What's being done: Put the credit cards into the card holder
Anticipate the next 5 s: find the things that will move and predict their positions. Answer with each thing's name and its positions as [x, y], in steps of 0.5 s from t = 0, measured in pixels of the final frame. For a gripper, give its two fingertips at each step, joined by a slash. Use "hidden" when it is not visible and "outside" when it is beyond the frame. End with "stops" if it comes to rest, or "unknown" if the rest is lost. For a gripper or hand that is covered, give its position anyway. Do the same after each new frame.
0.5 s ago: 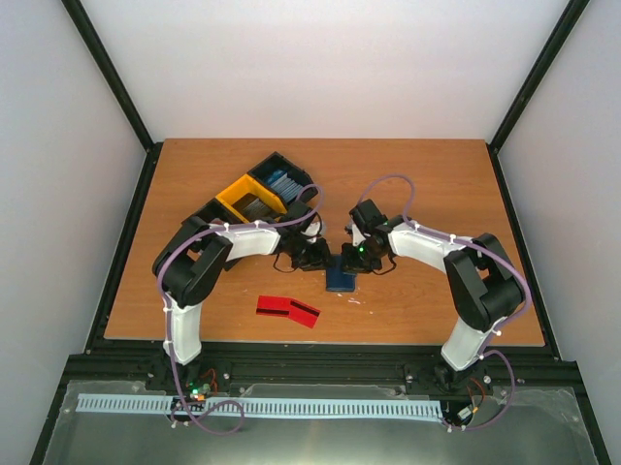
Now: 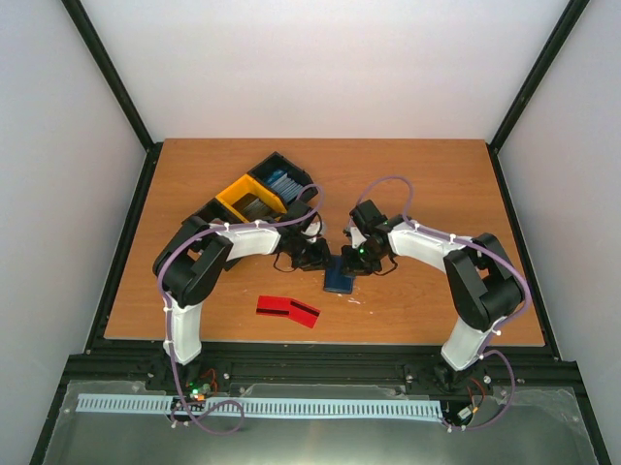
robot's left gripper: [326, 269]/[334, 267] [327, 269]/[334, 267] [328, 269]/[335, 267] [328, 269]/[335, 267] [328, 269]/[335, 267] [329, 269]/[335, 268] [329, 269]/[334, 268] [329, 269]/[335, 268] [313, 256]/[332, 254] [248, 204]/[283, 204] [156, 217]/[192, 215]
robot's right gripper: [340, 273]/[346, 273] [340, 271]/[347, 271] [346, 265]/[350, 265] [344, 271]/[348, 271] [342, 271]/[347, 272] [342, 271]/[345, 272] [341, 272]/[344, 272] [339, 270]/[341, 270] [347, 233]/[360, 234] [407, 216]/[440, 224] [446, 237]/[484, 249]

